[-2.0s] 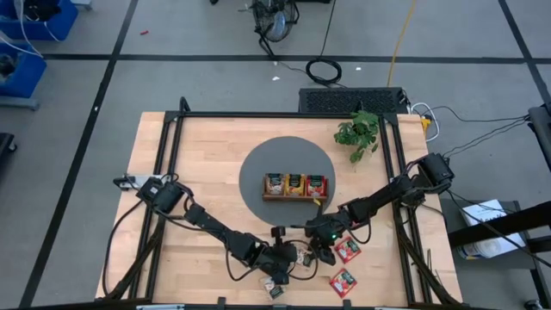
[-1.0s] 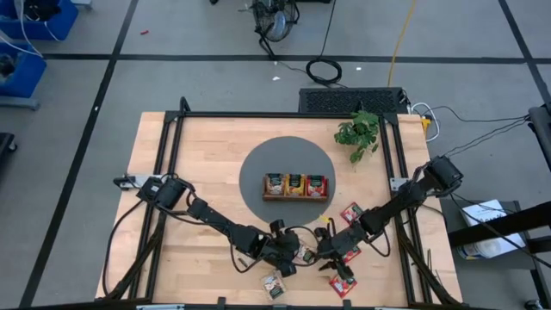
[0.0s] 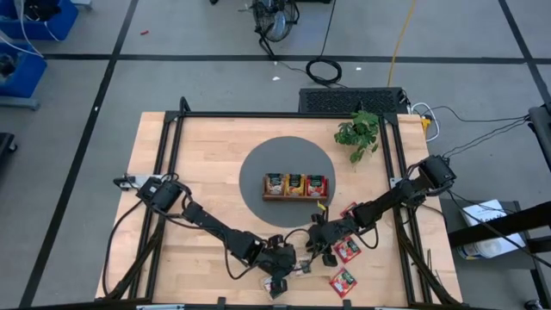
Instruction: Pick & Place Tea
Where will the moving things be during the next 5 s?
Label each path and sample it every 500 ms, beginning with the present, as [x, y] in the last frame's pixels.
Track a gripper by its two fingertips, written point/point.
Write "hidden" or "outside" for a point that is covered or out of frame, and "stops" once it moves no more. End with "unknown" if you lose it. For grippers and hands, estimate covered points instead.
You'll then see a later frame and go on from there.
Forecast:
white tea packet: [301, 267] [301, 266] [305, 253] [307, 249] [309, 247] [317, 245] [313, 236] [304, 241] [302, 241] stops
robot's left gripper: [283, 268]/[283, 270] [286, 264]/[286, 266] [295, 251]/[295, 253] [296, 248]/[297, 250] [298, 248]/[299, 250] [299, 258]/[299, 260] [295, 246]/[295, 250] [297, 231]/[298, 250] [298, 230]/[300, 242] [298, 238]/[298, 240] [297, 239]/[297, 239]
robot's right gripper: [307, 246]/[306, 243] [315, 249]/[315, 245] [317, 257]/[317, 253] [318, 248]/[319, 242] [322, 246]/[322, 245] [322, 244]/[322, 244] [320, 234]/[320, 234] [311, 239]/[311, 239] [307, 237]/[307, 237] [306, 242]/[306, 241] [303, 252]/[300, 236]

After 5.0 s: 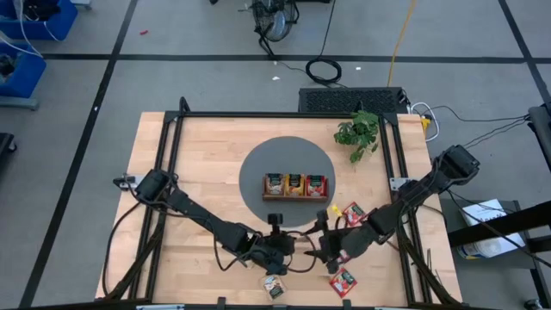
white tea packet: [300, 240] [300, 239] [300, 235] [298, 229] [292, 226] [294, 225] [290, 226] [287, 225] [287, 224] [288, 225] [288, 231]
robot's left gripper: [297, 239]/[297, 239] [298, 238]/[298, 239] [301, 234]/[301, 235] [301, 234]/[301, 234] [288, 230]/[288, 234] [286, 226]/[287, 229] [287, 228]/[288, 231] [276, 229]/[277, 232] [279, 234]/[280, 237] stops
robot's right gripper: [303, 252]/[300, 236] [319, 237]/[317, 221] [311, 238]/[310, 225] [305, 233]/[305, 233] [307, 235]/[307, 234] [303, 229]/[303, 222] [301, 233]/[301, 224] [296, 231]/[297, 220] [294, 232]/[295, 222] [291, 233]/[292, 224] [291, 235]/[291, 234]

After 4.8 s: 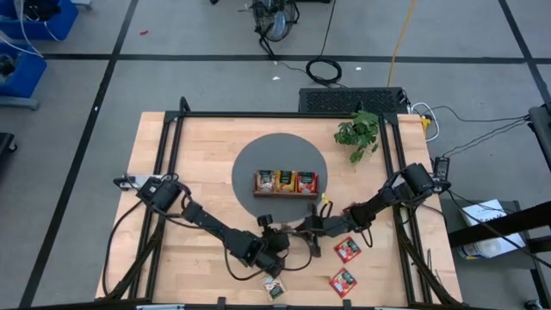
white tea packet: [287, 229] [290, 235] [294, 244] [294, 244] [292, 247] [291, 245] [291, 244] [291, 243] [279, 210] [269, 185] [264, 178]
robot's left gripper: [279, 235]/[280, 238] [277, 241]/[277, 244] [285, 244]/[287, 252] [294, 241]/[295, 250] [288, 248]/[288, 248] [286, 245]/[286, 245] [287, 242]/[287, 242] [276, 242]/[277, 248] [246, 266]/[246, 266] [246, 270]/[246, 270] [250, 267]/[250, 268]
robot's right gripper: [291, 235]/[291, 232] [292, 236]/[292, 236] [298, 243]/[297, 242] [298, 243]/[297, 242] [299, 244]/[298, 239] [299, 254]/[296, 243] [295, 246]/[295, 246] [294, 242]/[294, 242] [282, 215]/[282, 215] [271, 177]/[271, 177] [270, 176]/[270, 176]

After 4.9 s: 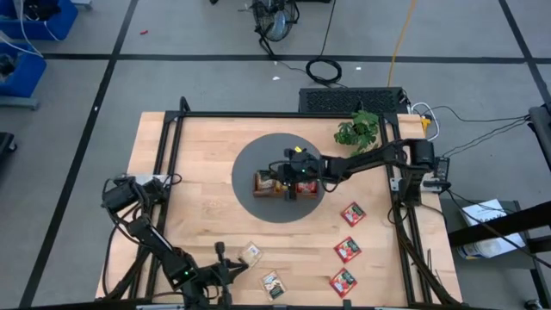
robot's left gripper: [250, 266]/[250, 267] [250, 267]/[250, 268] [250, 266]/[250, 268] [251, 265]/[251, 267] [251, 264]/[251, 267] [252, 263]/[252, 266] [251, 264]/[252, 267] [251, 264]/[252, 267] [252, 264]/[252, 267] [256, 259]/[257, 262] [293, 244]/[293, 247]
robot's right gripper: [270, 177]/[270, 177] [270, 173]/[270, 173] [269, 179]/[269, 179] [270, 179]/[270, 179] [270, 179]/[270, 179] [269, 179]/[269, 179] [268, 181]/[268, 181] [267, 184]/[268, 177] [272, 189]/[273, 180] [319, 207]/[319, 206] [331, 214]/[331, 214]

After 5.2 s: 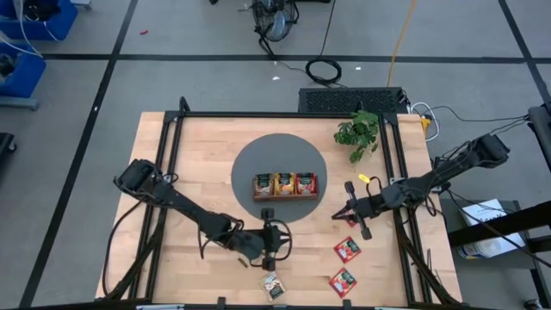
robot's left gripper: [293, 237]/[293, 240] [290, 238]/[290, 242] [292, 234]/[292, 237] [292, 240]/[292, 243] [292, 243]/[292, 246] [294, 238]/[294, 241] [295, 235]/[294, 238] [291, 238]/[291, 241] [292, 240]/[291, 243] [289, 240]/[289, 243] [285, 245]/[285, 248]
robot's right gripper: [332, 218]/[332, 217] [332, 218]/[332, 218] [332, 218]/[332, 218] [332, 218]/[332, 218] [332, 218]/[332, 218] [331, 219]/[331, 219] [331, 219]/[331, 219] [331, 218]/[331, 218] [334, 227]/[334, 227] [337, 233]/[337, 233] [343, 230]/[343, 230]

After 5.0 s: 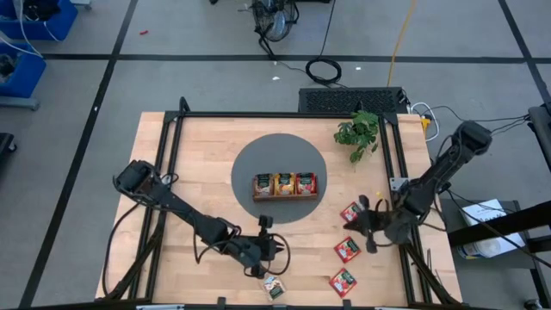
red tea packet: [352, 214] [352, 214] [352, 214] [328, 227] [319, 246] [314, 251] [310, 257] [310, 258] [307, 259] [301, 259] [300, 259]
robot's left gripper: [285, 245]/[285, 248] [284, 249]/[283, 252] [283, 251]/[282, 254] [285, 248]/[285, 251] [292, 246]/[291, 249] [293, 247]/[293, 250] [298, 250]/[298, 253] [300, 243]/[300, 252] [300, 238]/[300, 249] [298, 240]/[298, 251] [298, 247]/[298, 257]
robot's right gripper: [343, 230]/[343, 230] [345, 217]/[345, 217] [351, 214]/[351, 214] [330, 229]/[330, 229] [321, 247]/[321, 247] [312, 259]/[312, 259] [309, 261]/[309, 261] [311, 268]/[311, 268] [313, 263]/[313, 263] stops

